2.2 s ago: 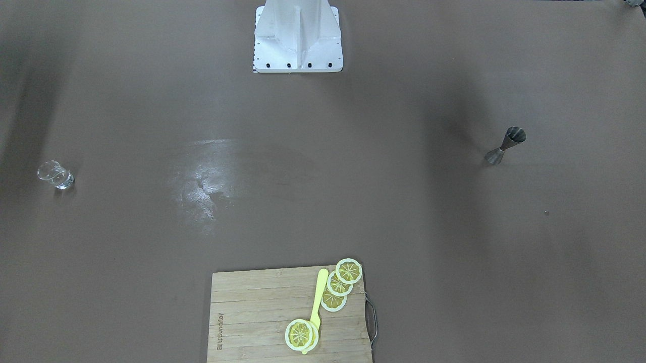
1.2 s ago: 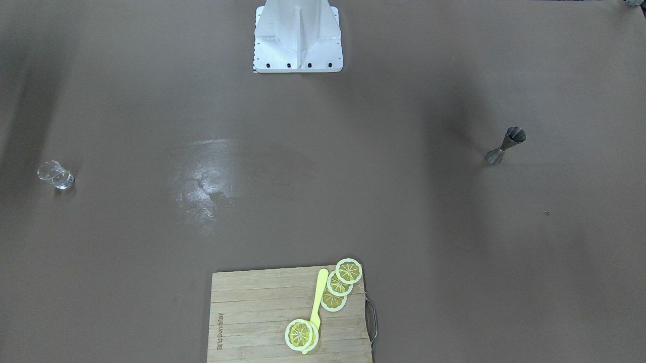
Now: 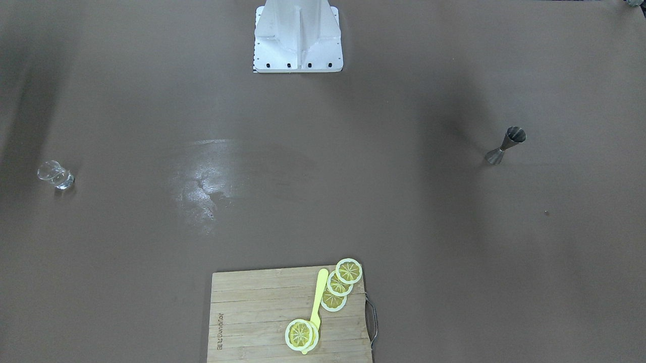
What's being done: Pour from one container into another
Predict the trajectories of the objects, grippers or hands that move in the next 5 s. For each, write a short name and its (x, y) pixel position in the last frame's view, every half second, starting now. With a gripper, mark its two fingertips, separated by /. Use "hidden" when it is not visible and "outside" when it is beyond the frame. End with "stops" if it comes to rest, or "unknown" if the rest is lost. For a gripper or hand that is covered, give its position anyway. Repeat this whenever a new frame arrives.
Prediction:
robot's left gripper: outside outside outside outside outside outside/(624, 120) outside/(604, 119) (635, 121)/(587, 118) (629, 122)/(581, 119) (624, 127)/(578, 125) (605, 132)/(561, 129)

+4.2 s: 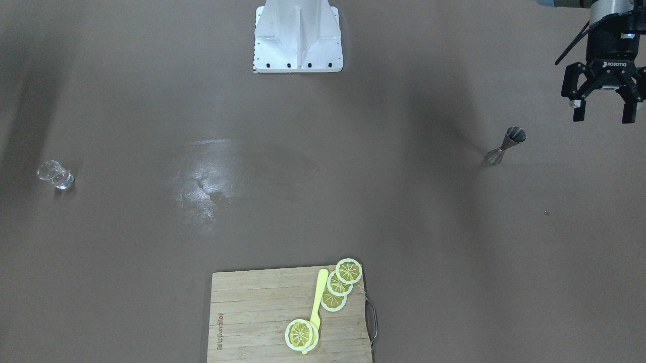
robot's left gripper: (628, 124)/(581, 122) (615, 130)/(570, 127) (593, 135)/(550, 133) (571, 142)/(532, 141) (553, 141)/(515, 140) (543, 136)/(507, 134) (537, 141)/(502, 139) (532, 147)/(498, 145) (530, 148)/(497, 146) stops
robot's right gripper: outside outside outside outside outside outside outside (5, 158)/outside (24, 167)/(4, 201) (28, 161)/(11, 195) (41, 160)/(27, 194)

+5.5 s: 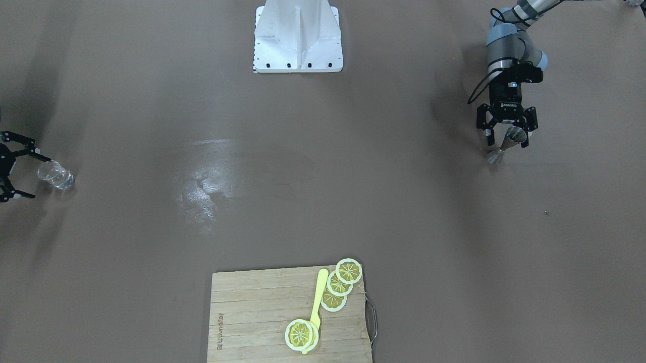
robot's left gripper: (525, 148)/(493, 146) (520, 150)/(488, 148) (519, 150)/(489, 149) (517, 152)/(491, 151) (516, 152)/(492, 151) (514, 153)/(495, 152) (512, 154)/(497, 153) (511, 154)/(499, 153) (509, 154)/(501, 153) (507, 152)/(499, 151) (504, 146)/(496, 145)
robot's right gripper: (49, 162)/(35, 195) (52, 161)/(38, 195) (54, 156)/(38, 189) (51, 154)/(34, 187) (47, 157)/(29, 189) (54, 162)/(36, 194) (61, 163)/(45, 194) (65, 167)/(51, 193) (66, 170)/(54, 193) (67, 172)/(58, 190) (69, 168)/(59, 188)

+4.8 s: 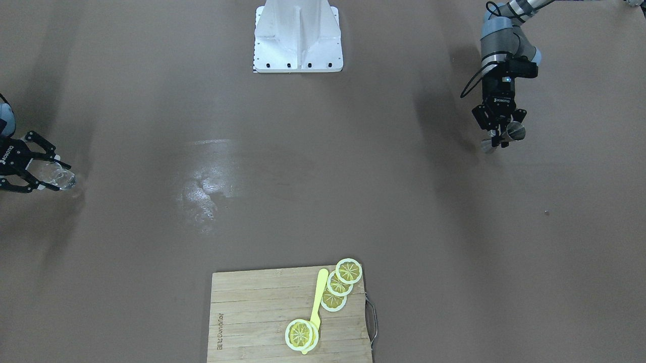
small clear glass cup: (58, 176) (56, 180) (57, 183) (77, 173) (94, 165) (98, 162) (101, 158) (109, 149) (121, 148) (134, 147) (147, 148)
steel double-cone jigger: (505, 137) (497, 131) (490, 126) (479, 122) (466, 119) (438, 120) (410, 120) (378, 148) (345, 166) (313, 181) (283, 185)
robot's left gripper: (505, 148)/(497, 148) (501, 142)/(493, 141) (488, 137)/(481, 135) (477, 132)/(469, 130) (463, 130)/(455, 127) (434, 130)/(426, 126) (407, 135)/(399, 129) (380, 161)/(374, 154) (353, 191)/(348, 184) (313, 203)/(310, 195) (279, 195)/(278, 188)
robot's right gripper: (70, 169)/(60, 188) (62, 172)/(50, 192) (72, 177)/(58, 197) (90, 176)/(75, 197) (116, 154)/(103, 175) (126, 148)/(112, 169) (119, 154)/(104, 174) (128, 144)/(113, 164) (126, 146)/(110, 165) (139, 143)/(124, 162) (163, 142)/(148, 162)

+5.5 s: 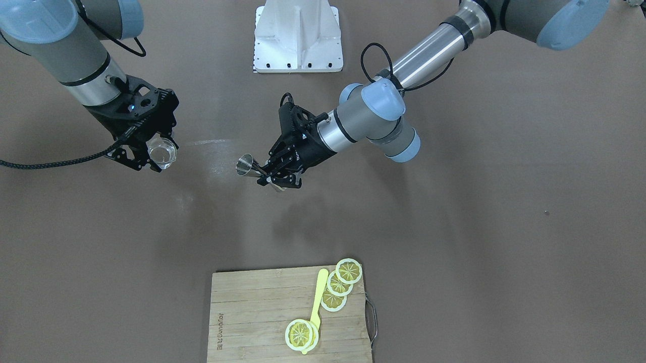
small clear glass cup: (161, 152) (185, 151) (196, 149) (205, 147) (215, 145) (221, 146) (223, 147) (225, 148) (228, 149) stops
steel double-cone jigger: (258, 172) (251, 169) (250, 168) (250, 168) stops
robot's left gripper: (257, 182)/(256, 175) (249, 179)/(249, 172) (249, 178)/(248, 171) (249, 177)/(248, 170) (248, 177)/(248, 170) (247, 175)/(246, 168) stops
robot's right gripper: (177, 150)/(163, 170) (196, 148)/(182, 167) (207, 145)/(195, 165) (214, 141)/(205, 161) (220, 140)/(212, 162) (224, 141)/(216, 163) (223, 139)/(215, 161) (223, 138)/(215, 159) (225, 138)/(217, 160) stops

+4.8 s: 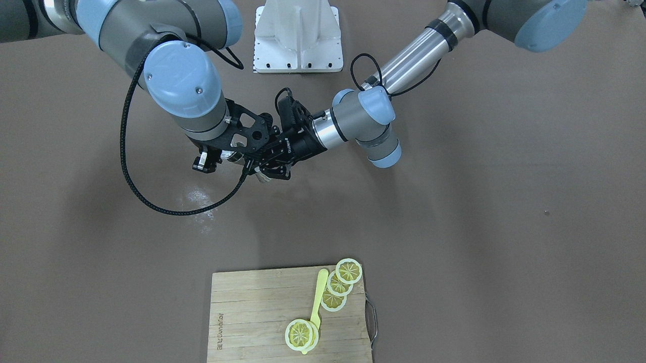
small clear glass cup: (232, 150) (233, 149) (234, 148) (233, 147) (232, 146) (230, 144) (228, 142) (212, 141) (196, 139) (161, 145) (108, 159)
steel double-cone jigger: (248, 163) (248, 162) (248, 161) (248, 160) (247, 159) (245, 157) (243, 155) (243, 154) (243, 152) (260, 148) (292, 142)
robot's left gripper: (246, 172)/(245, 165) (245, 171)/(245, 164) (245, 170)/(244, 163) (245, 169)/(244, 162) (244, 168)/(243, 161) (241, 166)/(241, 159) (240, 165)/(240, 158) (240, 164)/(240, 157) (239, 162)/(239, 155) (252, 162)/(251, 156) (285, 158)/(284, 152)
robot's right gripper: (226, 136)/(219, 158) (229, 137)/(221, 160) (225, 133)/(217, 156) (223, 131)/(215, 153) (223, 129)/(215, 152) (223, 128)/(215, 151) (220, 126)/(212, 149) (213, 122)/(206, 145) (205, 128)/(199, 150) (168, 138)/(161, 161) (121, 155)/(112, 177)

